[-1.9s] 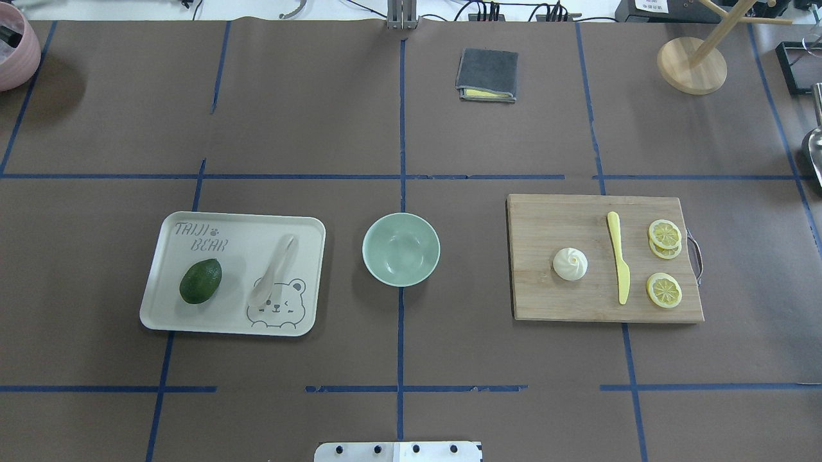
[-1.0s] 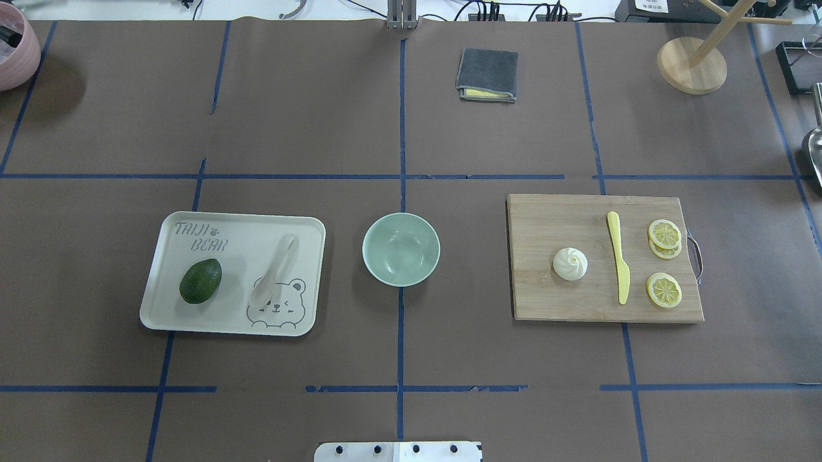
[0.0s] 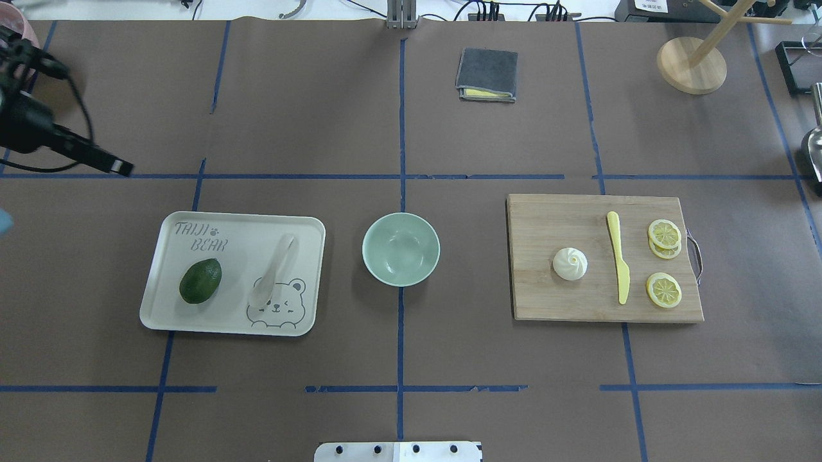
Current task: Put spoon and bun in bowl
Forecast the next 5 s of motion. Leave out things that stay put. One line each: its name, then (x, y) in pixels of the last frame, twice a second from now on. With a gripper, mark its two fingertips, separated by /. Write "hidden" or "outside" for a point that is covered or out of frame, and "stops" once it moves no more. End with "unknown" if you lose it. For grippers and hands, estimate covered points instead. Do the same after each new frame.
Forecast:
white ceramic spoon: (272, 275) (272, 275) (272, 275) (272, 275) (272, 275) (282, 265) (291, 256) (338, 234) (384, 219) (395, 234) (399, 240)
robot's left gripper: (101, 155)/(132, 173) (217, 172)/(256, 190) (248, 219)/(284, 238) (262, 239)/(295, 257) (269, 252)/(294, 265) (277, 260)/(284, 264) (288, 249)/(295, 253) (352, 217)/(360, 219) (389, 196)/(397, 195) (394, 207)/(404, 207) (343, 191)/(379, 189)
robot's right gripper: (820, 192)/outside (815, 196)/outside (802, 204)/outside (796, 208)/outside (792, 210)/outside (790, 212)/outside (787, 211)/outside (754, 210)/(796, 207) (720, 210)/(761, 210) (716, 212)/(757, 212) (672, 210)/(715, 213)

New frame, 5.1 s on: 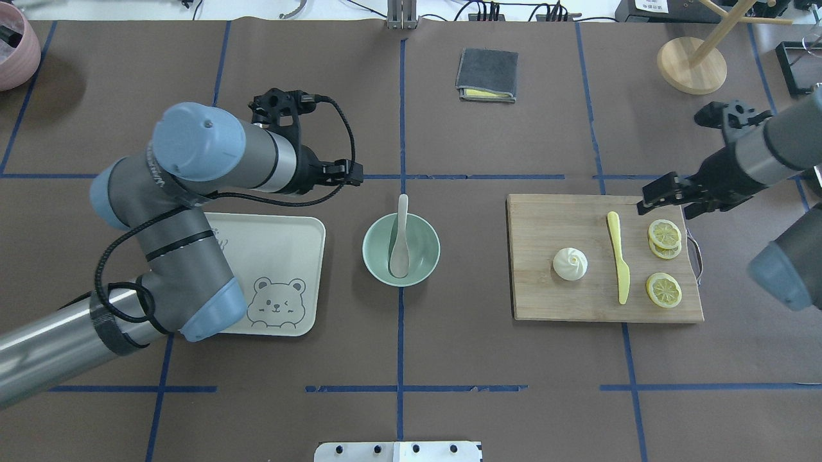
white steamed bun: (570, 264) (570, 264) (570, 264) (564, 262) (555, 260) (521, 250) (432, 243) (390, 244) (383, 247) stops
robot's left gripper: (319, 183)/(361, 180) (283, 164)/(328, 166) (282, 163)/(327, 165) (281, 163)/(326, 165) (280, 163)/(325, 165) (278, 157)/(324, 159) (236, 154)/(283, 156) (198, 142)/(246, 142) (195, 144)/(242, 144) (129, 137)/(173, 152) outside
robot's right gripper: (643, 211)/(687, 214) (564, 236)/(610, 240) (555, 259)/(596, 261) (552, 265)/(592, 266) (559, 266)/(574, 266) (515, 249)/(530, 250) (427, 241)/(443, 244) (380, 236)/(401, 242) (389, 233)/(438, 247) (521, 208)/(571, 217) (689, 176)/(744, 179)

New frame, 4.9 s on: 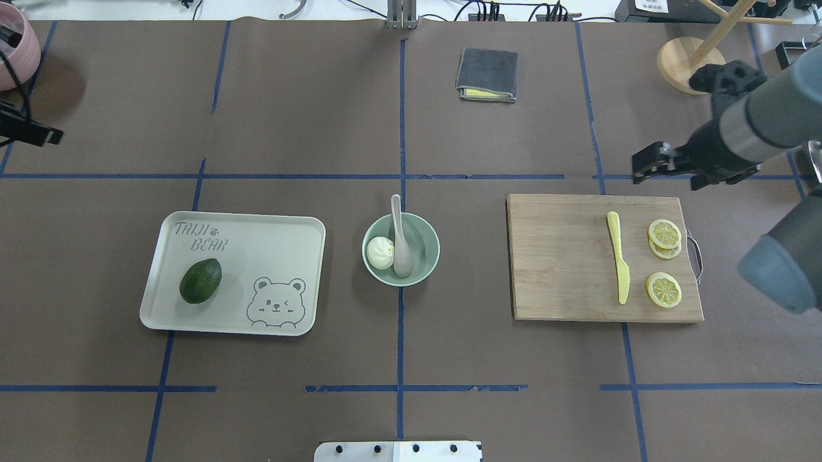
robot's left gripper: (9, 113)/(54, 138) outside outside outside outside outside outside outside outside outside outside
robot's right gripper: (639, 180)/(692, 186) (797, 182)/outside outside outside outside outside stops

